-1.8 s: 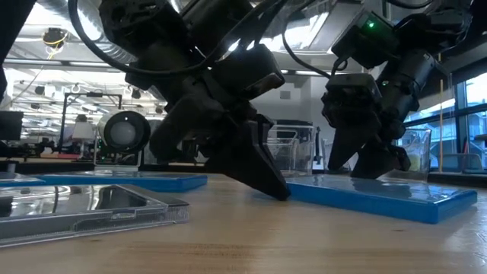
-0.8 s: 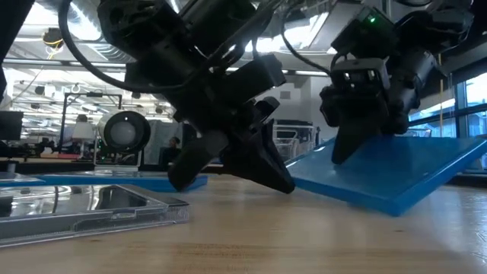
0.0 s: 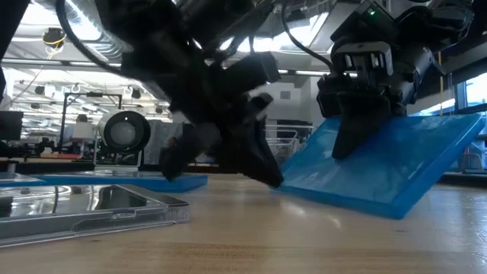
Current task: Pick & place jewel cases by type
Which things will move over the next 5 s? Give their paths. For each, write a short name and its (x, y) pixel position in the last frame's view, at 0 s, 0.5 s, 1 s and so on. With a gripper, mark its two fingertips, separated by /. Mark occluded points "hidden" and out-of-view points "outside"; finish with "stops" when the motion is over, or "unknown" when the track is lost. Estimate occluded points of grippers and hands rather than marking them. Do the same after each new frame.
blue translucent disc case: (379, 162) (366, 161) (354, 160) (326, 121) (332, 94) (354, 95) (368, 127) (360, 145) (361, 150) (364, 151) (373, 154)
robot's left gripper: (282, 178)/(282, 179) (239, 122)/(239, 122) (213, 133)/(213, 134) (192, 130)/(192, 131) (179, 112)/(179, 112) (179, 120)/(179, 120) stops
robot's right gripper: (340, 163)/(343, 172) (322, 125)/(323, 133) (318, 128)/(319, 133) (303, 95)/(303, 100) (314, 55)/(314, 58) (352, 69)/(354, 70) (362, 107)/(364, 108) (350, 129)/(353, 130) (351, 136)/(354, 137) (348, 136)/(358, 138) (370, 145)/(380, 144)

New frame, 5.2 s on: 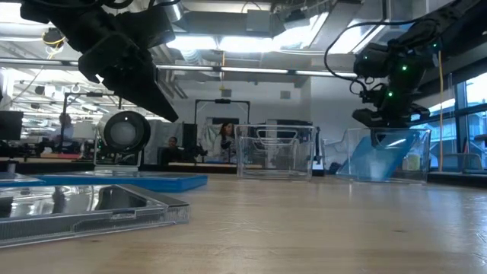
blue translucent disc case: (378, 156) (377, 171) (376, 177) stops
robot's left gripper: (179, 120)/(179, 120) (179, 120)/(179, 120) (179, 120)/(179, 120) (184, 115)/(184, 115) (234, 90)/(234, 90) (276, 109)/(276, 109) (287, 103)/(287, 103) (286, 104)/(286, 103) (287, 111)/(287, 111) (313, 142)/(313, 142) (324, 129)/(324, 129)
robot's right gripper: (375, 146)/(385, 144) (364, 135)/(374, 134) (352, 113)/(361, 114) (381, 92)/(382, 99) outside outside outside outside outside outside outside

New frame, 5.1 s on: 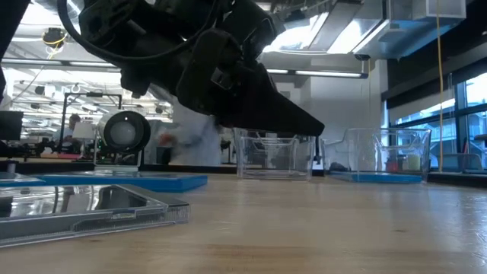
robot's left gripper: (324, 129)/(324, 129) (324, 129)/(324, 129) (324, 130)/(324, 129) (324, 130)/(324, 130) (324, 130)/(324, 129) (325, 124)/(321, 125) (340, 116)/(337, 112) (435, 143)/(444, 143) outside outside outside

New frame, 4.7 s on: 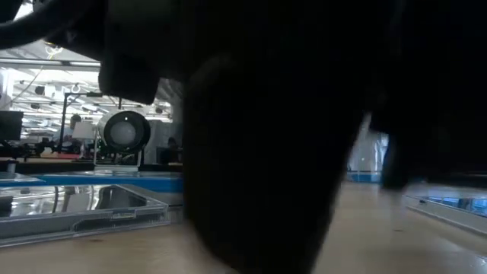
clear CD jewel case with black spine: (466, 213) hidden hidden hidden hidden hidden hidden hidden hidden (477, 232) (474, 225)
robot's left gripper: outside outside outside outside outside outside outside outside outside (416, 265)/outside (388, 239)/(392, 268)
robot's right gripper: outside outside outside outside outside outside outside (470, 188)/(440, 183) outside outside outside

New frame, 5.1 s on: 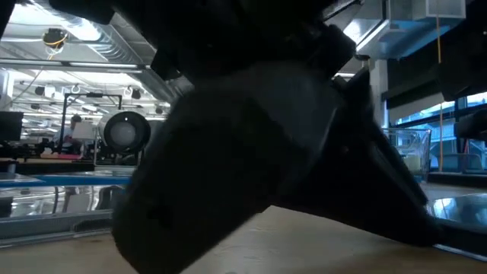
clear CD jewel case with black spine: (472, 225) (460, 221) (454, 219) (450, 219) (447, 219) (445, 219) (450, 219) (453, 219) stops
robot's left gripper: (384, 233)/(387, 261) (362, 206)/(364, 229) (357, 186)/(358, 207) (344, 183)/(343, 208) (331, 204)/(329, 218) (339, 207)/(336, 215) (347, 212)/(344, 220) (356, 207)/(356, 214) (357, 208)/(357, 214) (363, 206)/(363, 211) (363, 206)/(363, 210)

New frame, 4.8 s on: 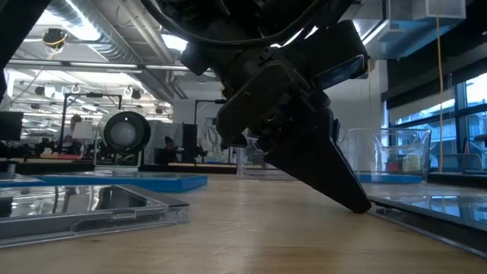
clear CD jewel case with black spine: (457, 218) (457, 218) (457, 218) (457, 217) (457, 216) (457, 214) (456, 209) (455, 199) (453, 183) (441, 152) (420, 128)
robot's left gripper: (363, 206)/(363, 210) (363, 206)/(364, 210) (363, 206)/(364, 210) (363, 207)/(364, 211) (363, 207)/(363, 211) (364, 206)/(365, 210) (363, 207)/(365, 211) (363, 207)/(365, 211) (363, 207)/(365, 211) (367, 205)/(370, 208) (373, 202)/(376, 205)
robot's right gripper: outside outside outside outside outside outside outside outside outside outside (466, 65)/(457, 63)

